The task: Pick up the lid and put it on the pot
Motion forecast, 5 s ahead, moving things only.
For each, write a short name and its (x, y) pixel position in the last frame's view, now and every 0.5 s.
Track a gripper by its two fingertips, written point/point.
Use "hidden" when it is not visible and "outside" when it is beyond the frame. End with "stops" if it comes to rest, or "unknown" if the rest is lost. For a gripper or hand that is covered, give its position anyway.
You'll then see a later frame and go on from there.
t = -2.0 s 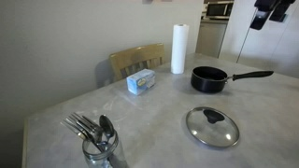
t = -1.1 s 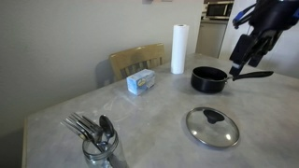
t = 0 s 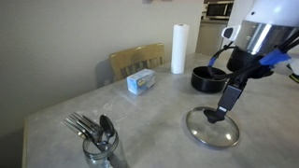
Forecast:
glass lid with black knob: (213, 127) (213, 127) (213, 128) (212, 129) (213, 128) (213, 128) (213, 128) (213, 128) (213, 128) (213, 128) (209, 114)
gripper: (227, 98)/(220, 114) (222, 98)/(216, 114) (211, 108)/(206, 124) (201, 111)/(201, 128) (202, 102)/(203, 120) (214, 106)/(212, 124) (210, 110)/(206, 127) (207, 106)/(204, 122) (211, 108)/(208, 124) (210, 113)/(209, 125) (209, 116)/(208, 123)

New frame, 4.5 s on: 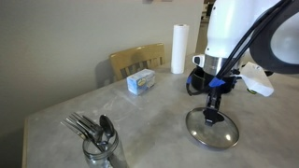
glass lid with black knob: (213, 128) (209, 113) (206, 97) (203, 82) (201, 70) (202, 63) (208, 67) (210, 70) (210, 71) (211, 73) (212, 77)
gripper: (210, 113)/(209, 125) (209, 115)/(208, 122) (206, 97)/(206, 104) (199, 70)/(199, 76) (198, 57)/(197, 61) (202, 55)/(200, 58) (209, 62)/(207, 65) (209, 63)/(207, 66) (209, 64)/(207, 68) (211, 67)/(209, 70) (212, 70)/(210, 73)

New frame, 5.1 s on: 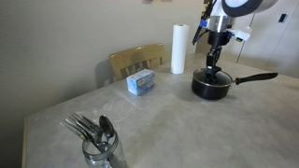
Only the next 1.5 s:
gripper: (212, 70)/(210, 73) (208, 71)/(206, 74) (210, 64)/(205, 70) (212, 56)/(206, 62)

